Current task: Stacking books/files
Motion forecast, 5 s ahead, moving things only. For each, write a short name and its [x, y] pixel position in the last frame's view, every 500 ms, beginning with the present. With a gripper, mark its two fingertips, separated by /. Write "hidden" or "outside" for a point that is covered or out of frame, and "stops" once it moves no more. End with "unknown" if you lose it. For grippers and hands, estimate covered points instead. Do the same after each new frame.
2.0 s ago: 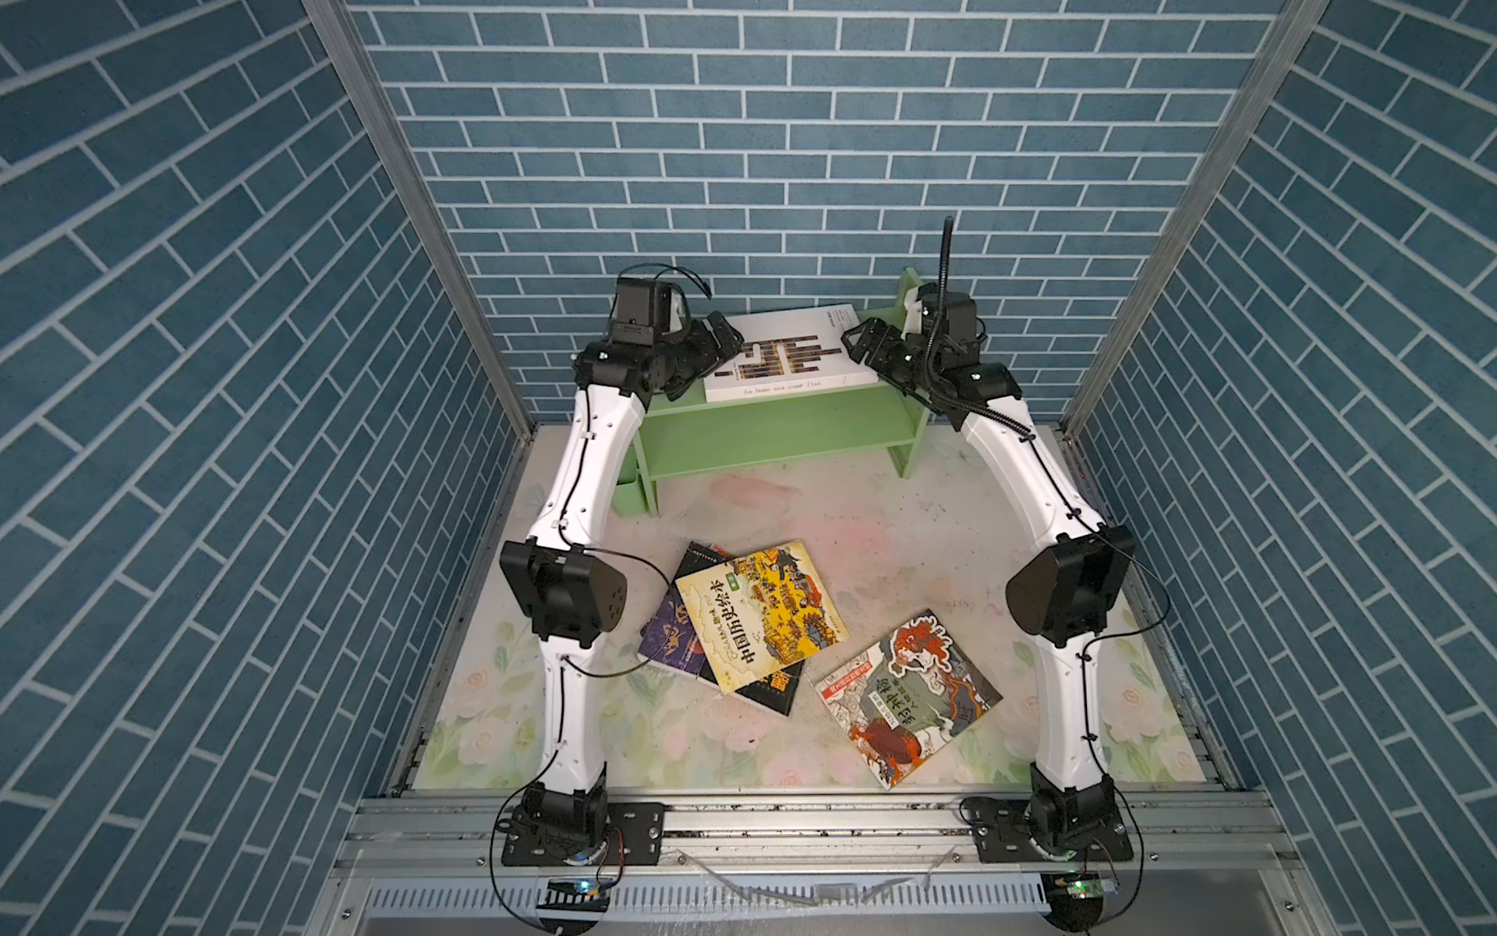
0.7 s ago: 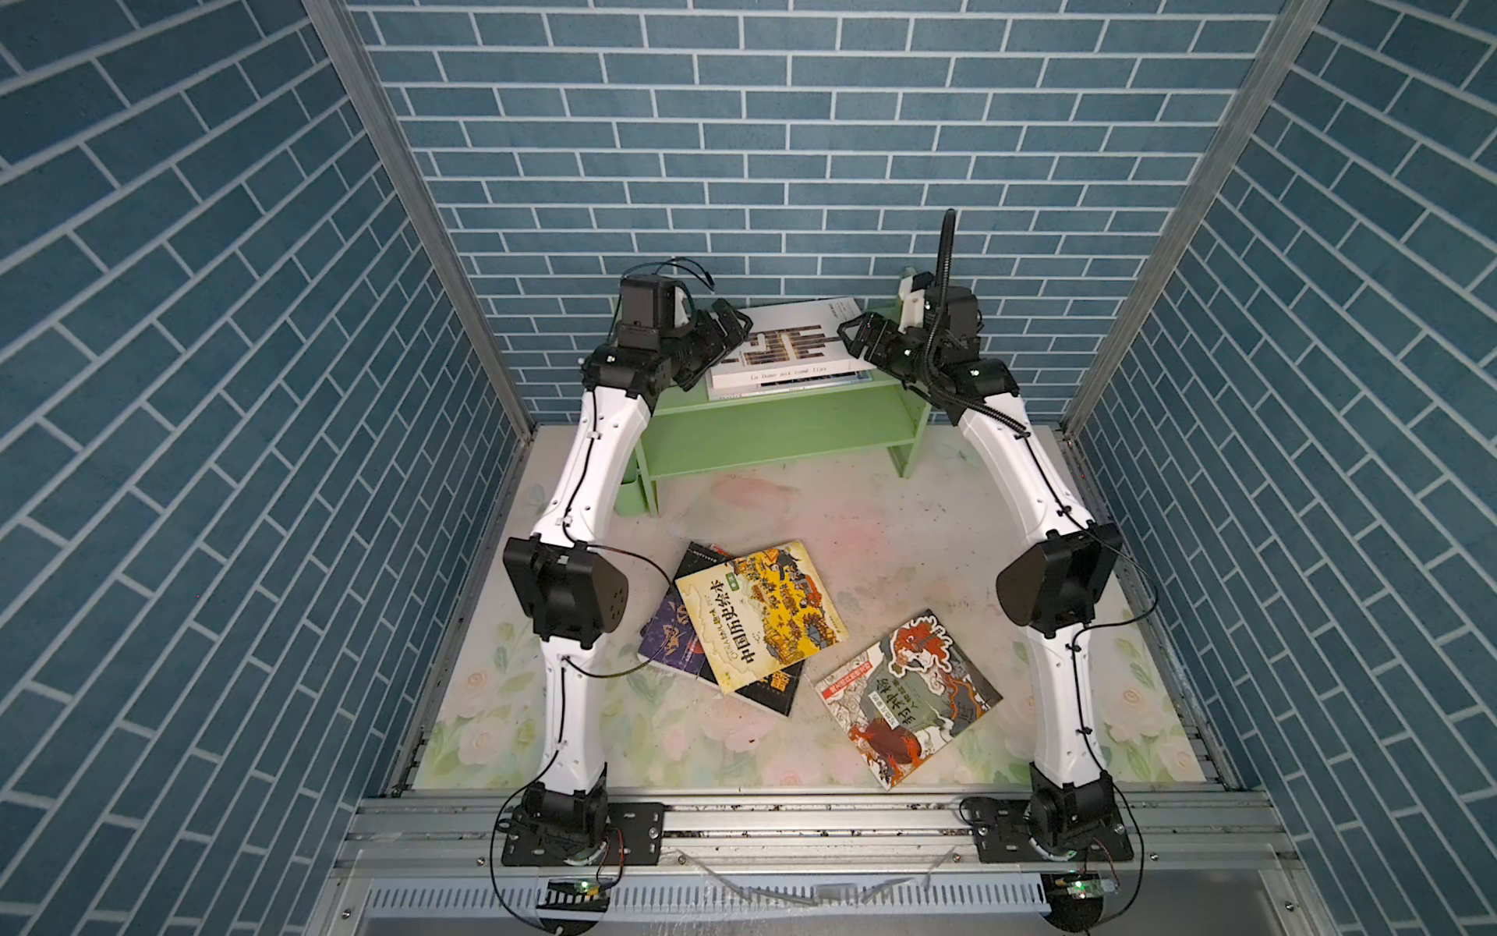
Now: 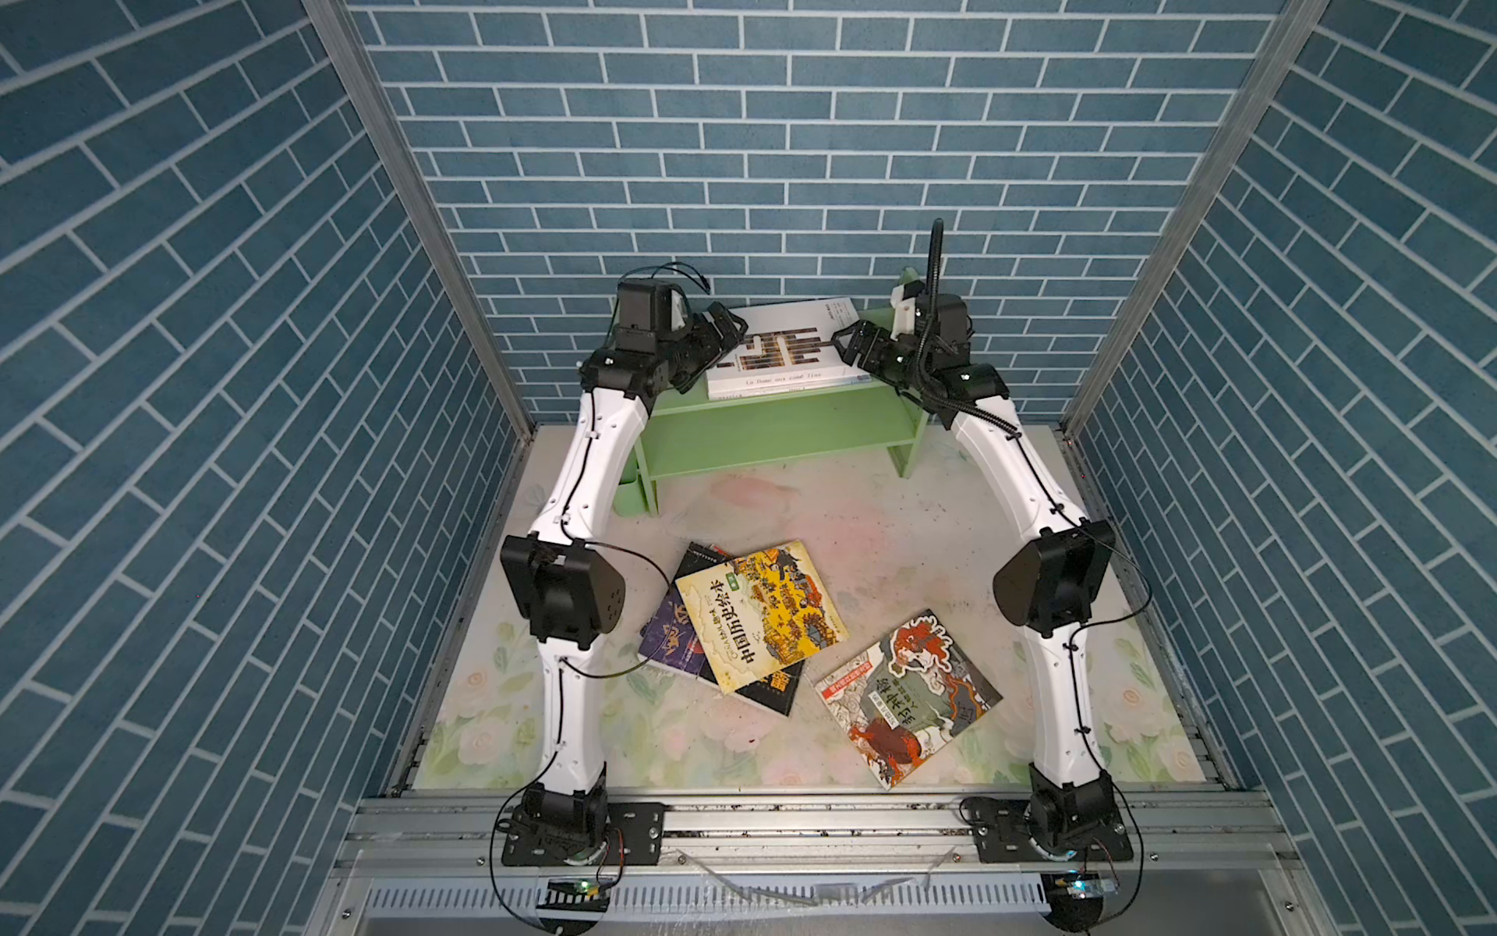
robot's left gripper: [709, 360]/[747, 325] [704, 361]/[742, 326] [703, 362]/[741, 325] [704, 368]/[741, 331] [690, 367]/[729, 330] [691, 353]/[732, 321] [774, 487]/[820, 474] [794, 640]/[853, 622] [811, 705]/[868, 679] [818, 713]/[868, 678] [852, 688]/[898, 652]
robot's right gripper: [830, 338]/[863, 355] [825, 340]/[860, 357] [826, 343]/[861, 359] [826, 343]/[862, 359] [834, 340]/[873, 357] [867, 347]/[908, 366] [911, 452]/[954, 474] [955, 618]/[1003, 650] [959, 693]/[1002, 740] [947, 687]/[987, 736] [932, 664]/[966, 712]

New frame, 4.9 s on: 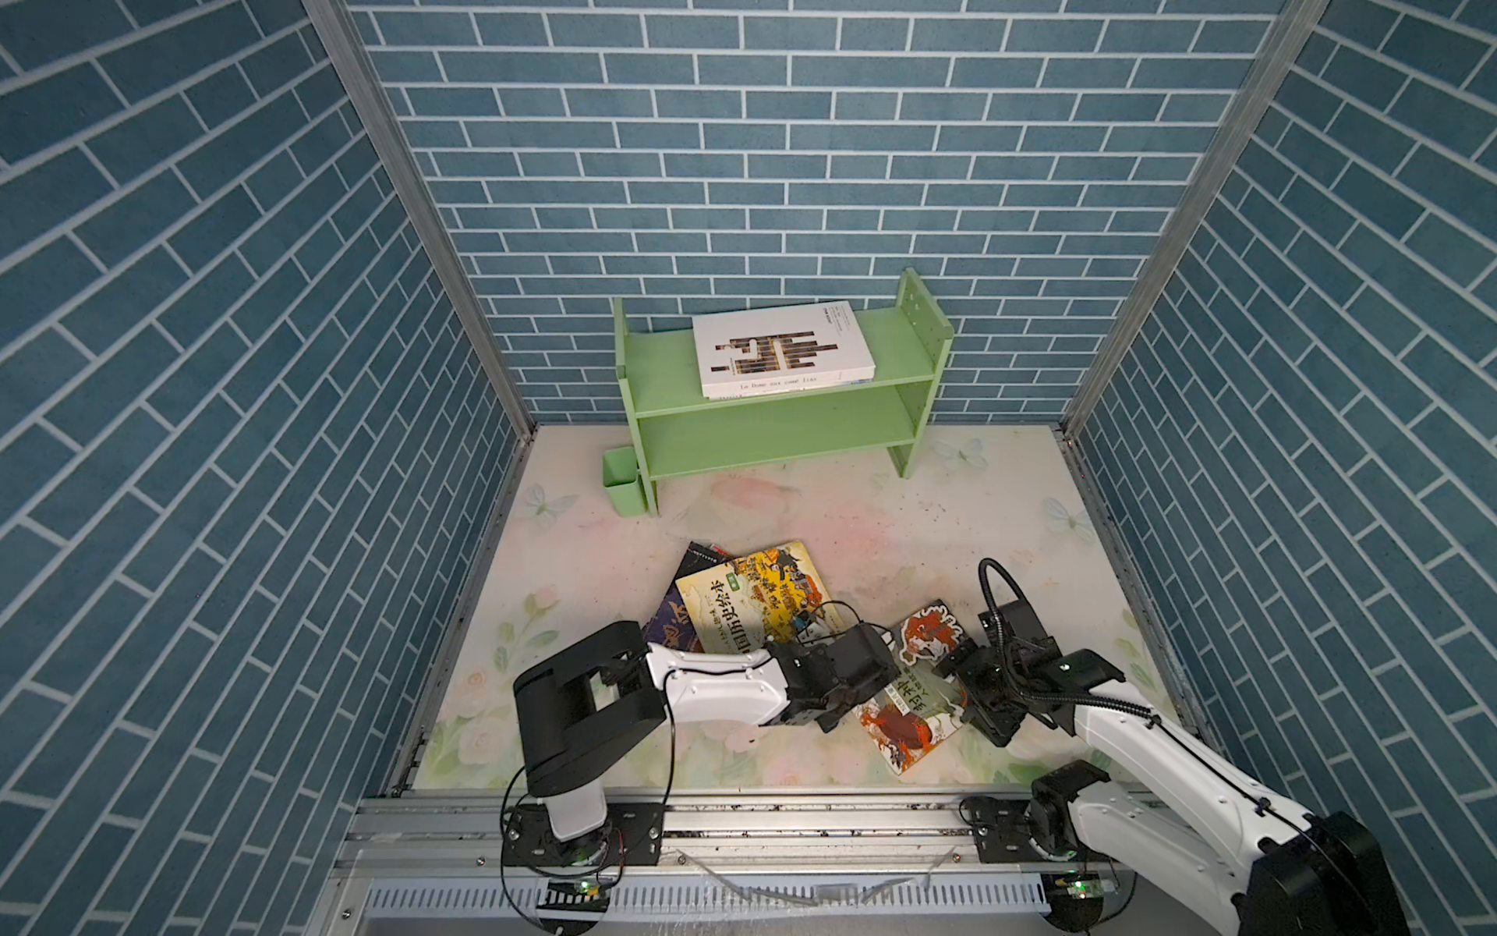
grey and red illustrated book: [919, 686] [938, 643] [940, 643] [942, 642] [948, 634] [954, 624] [959, 613] [931, 550] [936, 562] [938, 573] [941, 574]
robot's left gripper: [843, 700]/[889, 663] [857, 588]/[903, 559] [842, 637]/[891, 607] [844, 655]/[890, 632] [883, 629]/[914, 615] [911, 610]/[928, 604] [923, 588]/[924, 588] [929, 521]/[930, 520] [918, 534]/[919, 532] [892, 570]/[900, 563] [827, 598]/[874, 566]
robot's right gripper: [935, 672]/[971, 720] [930, 577]/[966, 620] [978, 566]/[1024, 601] [966, 612]/[1010, 648] [955, 616]/[995, 651] [951, 608]/[989, 643] [963, 566]/[998, 609] [970, 577]/[984, 630] [958, 571]/[961, 618] [952, 579]/[952, 601] [958, 583]/[958, 585]

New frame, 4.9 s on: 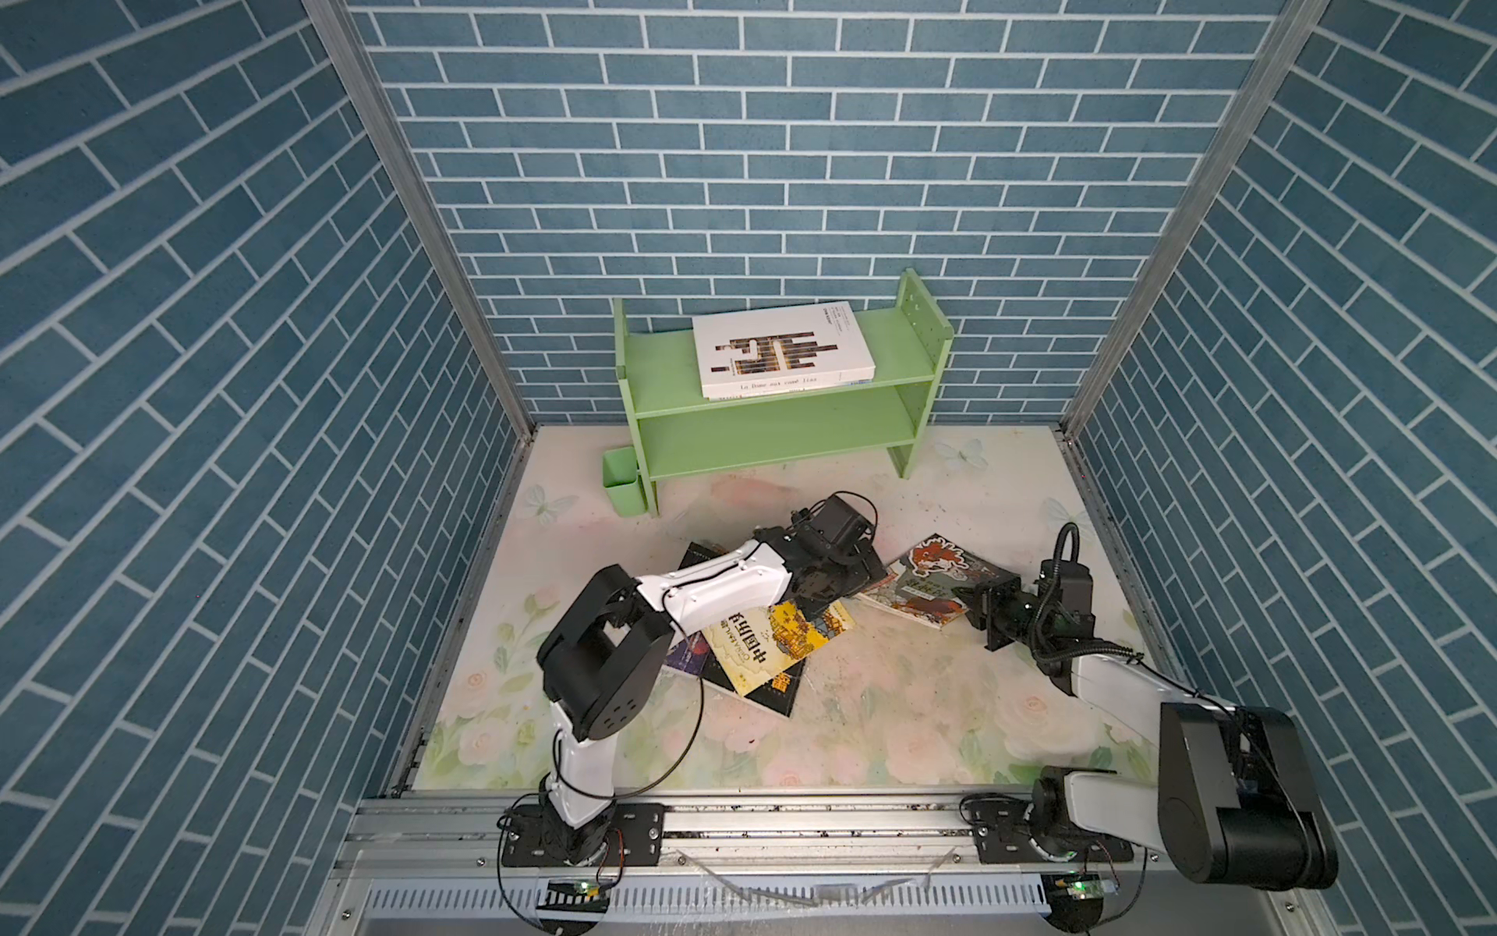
grey and red illustrated book: [940, 583] [944, 542] [948, 502] [950, 475] [961, 456] [966, 449] [890, 401] [813, 352] [769, 324] [772, 328] [774, 337]
robot's left gripper: [829, 600]/[877, 571] [871, 578]/[896, 527] [895, 551]/[907, 497] [889, 546]/[908, 492] [913, 527]/[927, 485] [939, 473]/[940, 469] [860, 384]/[861, 383] [763, 341]/[764, 339] [744, 333]/[745, 329] [746, 334]/[749, 327] [751, 344]/[756, 335]
robot's right gripper: [954, 590]/[954, 592] [972, 495]/[972, 498] [963, 491]/[963, 494] [963, 480]/[963, 482] [979, 466]/[979, 468] [977, 453]/[976, 455] [983, 371]/[995, 413] [926, 362]/[956, 393] [875, 345]/[908, 365] [866, 325]/[899, 345] [857, 331]/[888, 350]

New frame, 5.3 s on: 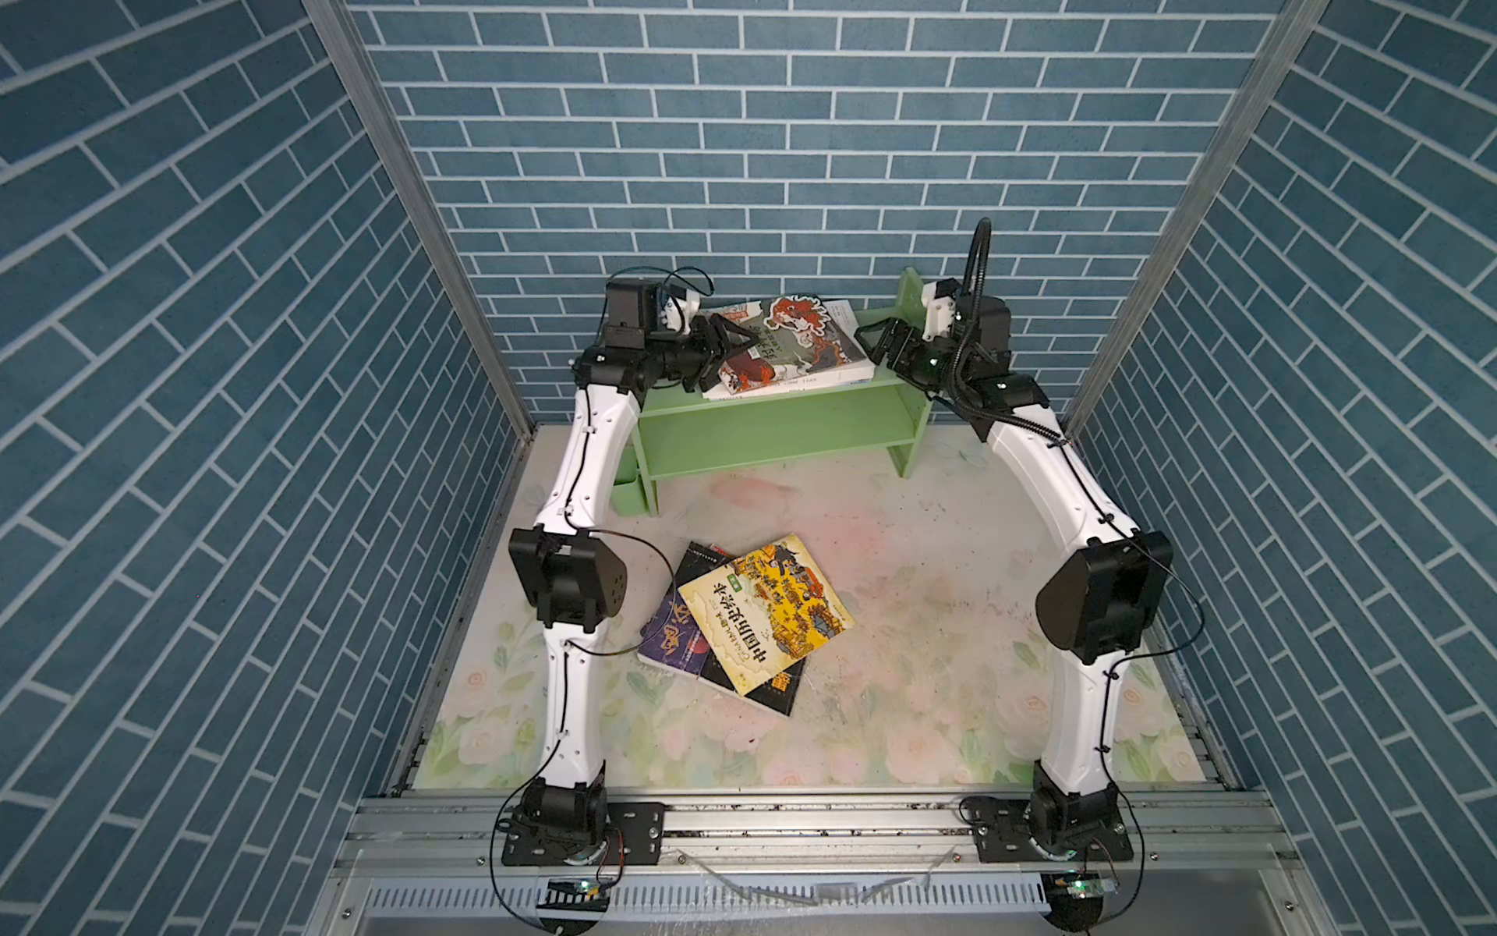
grey and red illustrated book: [774, 344] [774, 349] [776, 348] [778, 347] [783, 340] [792, 325] stops
robot's left gripper: [741, 361]/[758, 338] [699, 338]/[729, 312] [697, 407]/[727, 375] [727, 401]/[739, 366] [741, 400]/[749, 374] [754, 373]/[754, 371] [755, 346]/[756, 344] stops
robot's right gripper: [856, 333]/[887, 351] [855, 347]/[885, 365] [864, 338]/[895, 356] [874, 334]/[906, 353] [884, 338]/[917, 358] [894, 332]/[925, 353] [903, 327]/[934, 349] [898, 319]/[928, 341] [877, 320]/[905, 339] [861, 328]/[887, 347] [854, 329]/[880, 348]

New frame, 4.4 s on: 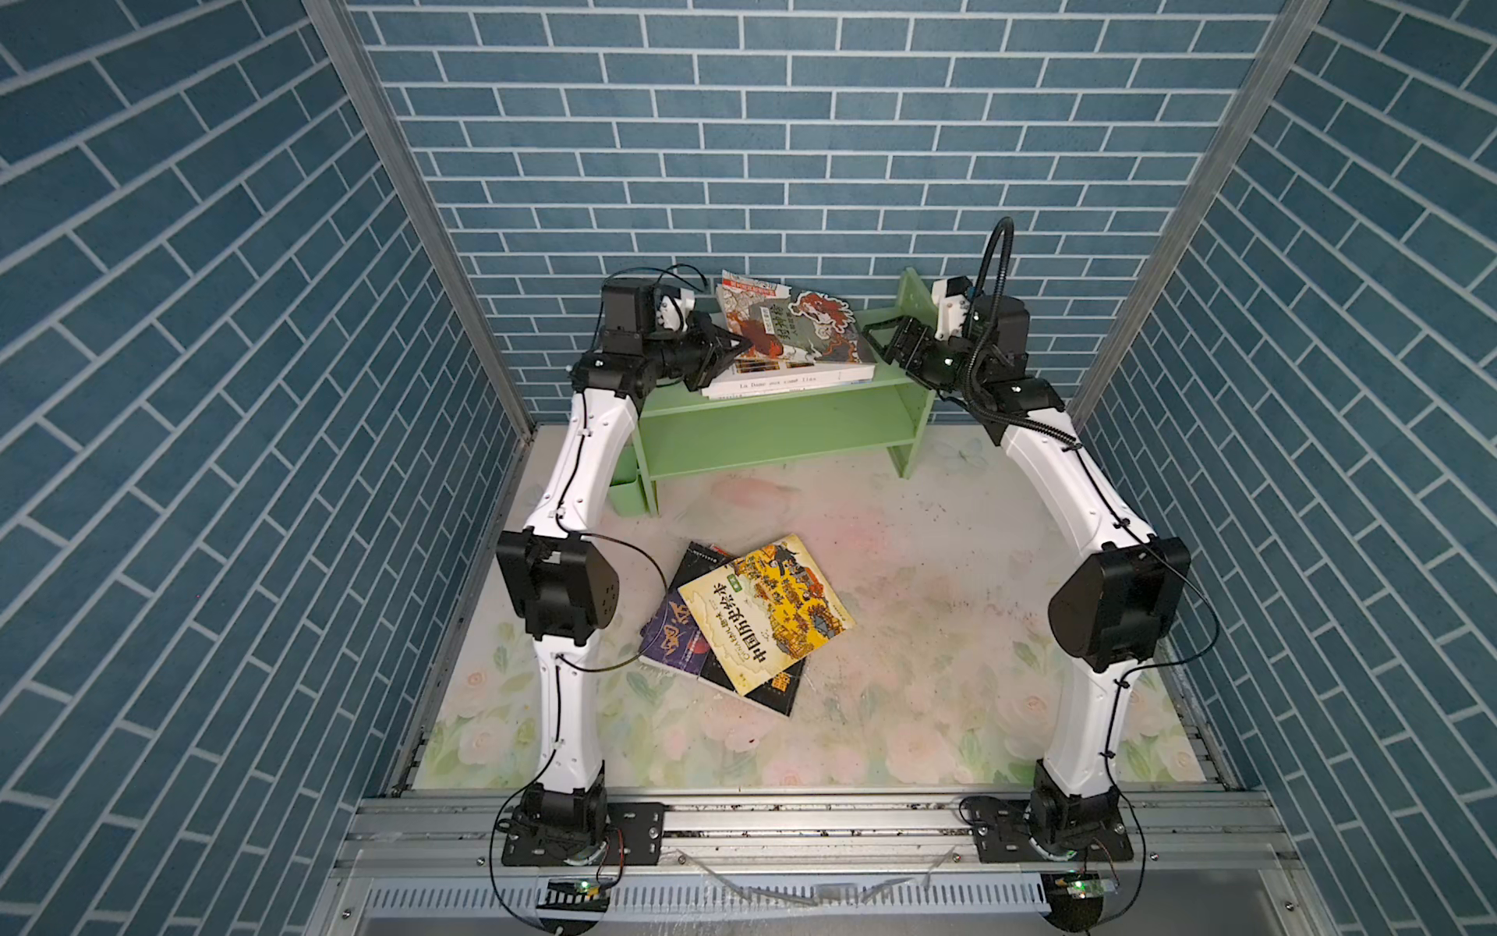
yellow picture book: [765, 613] [765, 613] [765, 613] [765, 613] [765, 613] [765, 613] [765, 613] [765, 613] [777, 608] [758, 549] [811, 427]
robot's left gripper: [748, 345]/[750, 342] [748, 347]/[750, 343] [741, 354]/[750, 337] [719, 358]/[739, 327] [699, 359]/[727, 329] [676, 489]/[708, 462] [669, 628]/[708, 600] [692, 633]/[724, 604] [715, 599]/[720, 594] [729, 535]/[730, 534] [760, 392]/[761, 391]
robot's right gripper: [863, 330]/[890, 349] [855, 327]/[881, 346] [852, 332]/[878, 351] [853, 332]/[879, 351] [855, 336]/[882, 355] [877, 391]/[910, 411] [838, 479]/[873, 497] [810, 540]/[843, 558] [799, 541]/[830, 559] [812, 495]/[844, 516] [880, 405]/[897, 431]

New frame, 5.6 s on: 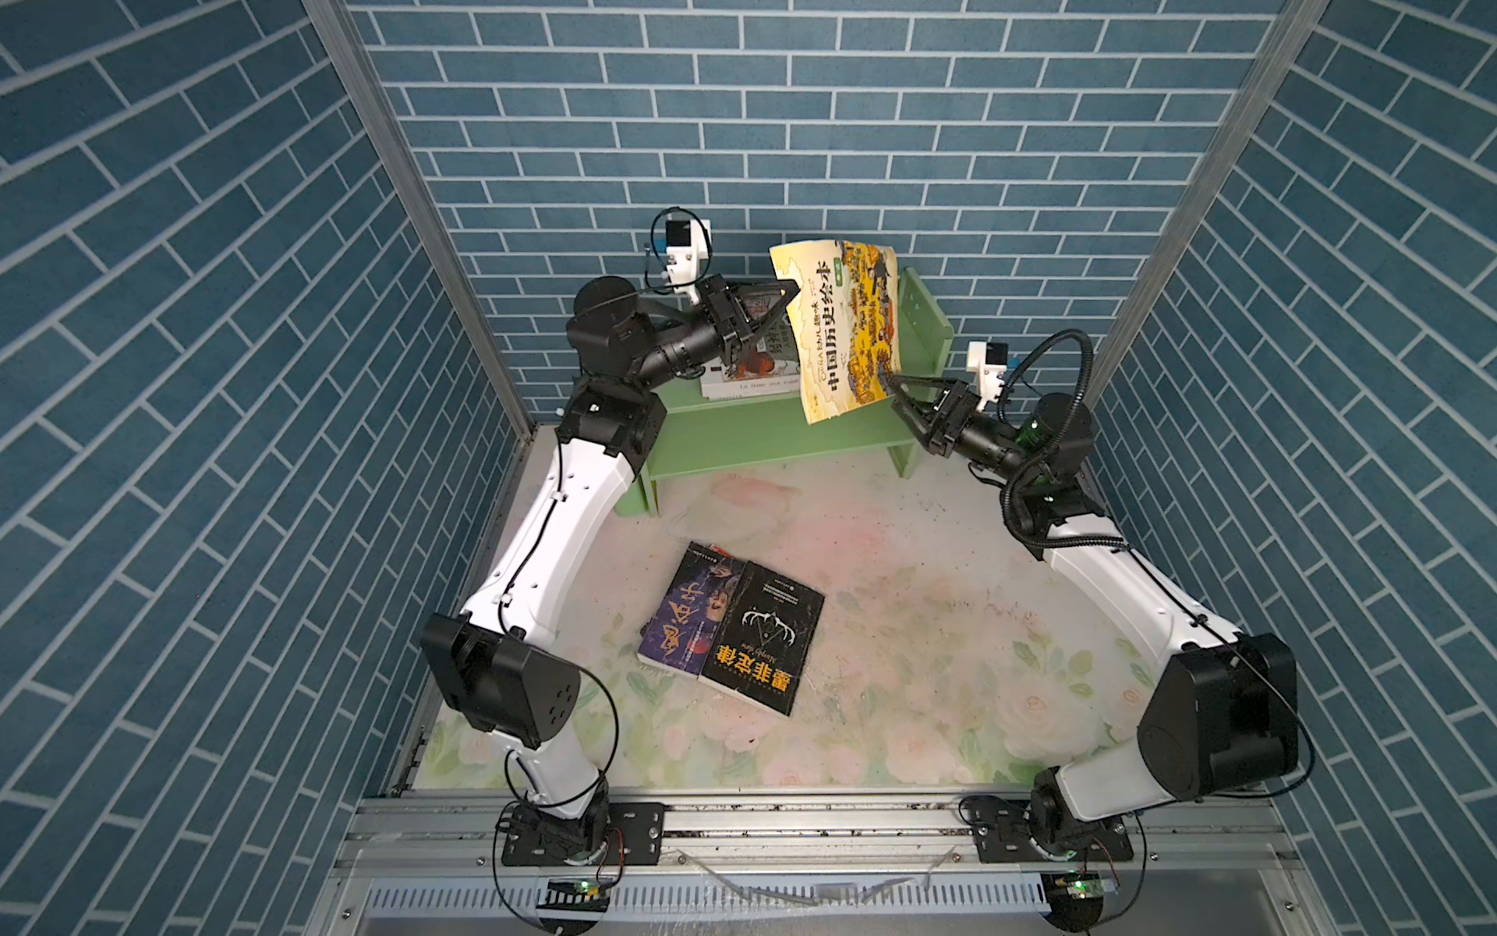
yellow picture book: [840, 325] [845, 316] [846, 316] [850, 311] [853, 281] [827, 241] [809, 254] [799, 258] [780, 277] [770, 297] [784, 318]
robot's left gripper: [794, 288]/[795, 287] [791, 273]/[791, 271] [787, 276]/[787, 275] [772, 294]/[771, 279] [715, 312]/[725, 281] [748, 371]/[765, 334] [760, 343]/[767, 308] [760, 308]/[761, 302] [752, 300]/[752, 298] [731, 291]/[732, 289] [752, 327]/[753, 325]
robot's right gripper: [895, 380]/[896, 401] [895, 355]/[884, 379] [895, 353]/[888, 366] [898, 352]/[898, 353] [915, 275]/[915, 276] [872, 262]/[871, 263] [856, 270]/[856, 271] [853, 274]/[852, 275] [844, 304]/[844, 320] [872, 318]/[883, 342] [889, 320]/[901, 345]

